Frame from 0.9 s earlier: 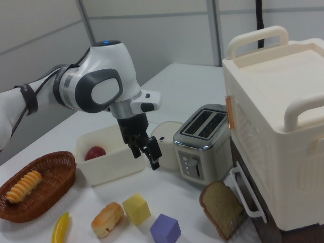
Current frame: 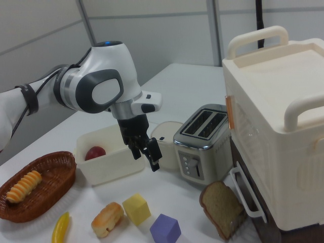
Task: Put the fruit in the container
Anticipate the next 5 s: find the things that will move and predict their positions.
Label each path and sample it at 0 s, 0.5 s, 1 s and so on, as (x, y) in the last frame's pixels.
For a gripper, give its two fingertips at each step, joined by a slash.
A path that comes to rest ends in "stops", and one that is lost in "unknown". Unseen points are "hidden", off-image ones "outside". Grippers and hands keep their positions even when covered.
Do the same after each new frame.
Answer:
yellow banana: (60, 236) (60, 236) (60, 236) (60, 236) (60, 236) (60, 236) (60, 236) (59, 236) (58, 236) (57, 236) (60, 201)
gripper: (156, 169)/(139, 159) (156, 170)/(139, 159) (153, 176)/(137, 165) (146, 188)/(130, 177) (141, 196)/(124, 186) (131, 202)/(111, 194) (96, 194)/(70, 194) (68, 213)/(39, 217) (64, 231)/(36, 237) (65, 241)/outside (63, 219)/(54, 221)

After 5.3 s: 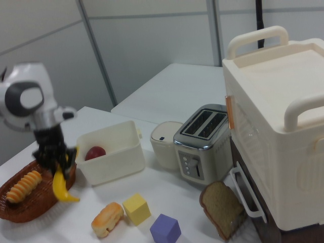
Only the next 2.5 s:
yellow banana: (62, 177) (78, 160) (94, 142) hidden hidden hidden
gripper: (67, 179)/(58, 180) (90, 147)/(86, 143) (96, 142)/(94, 132) (94, 142)/(92, 127) (94, 148)/(85, 138) (126, 157)/(110, 148)

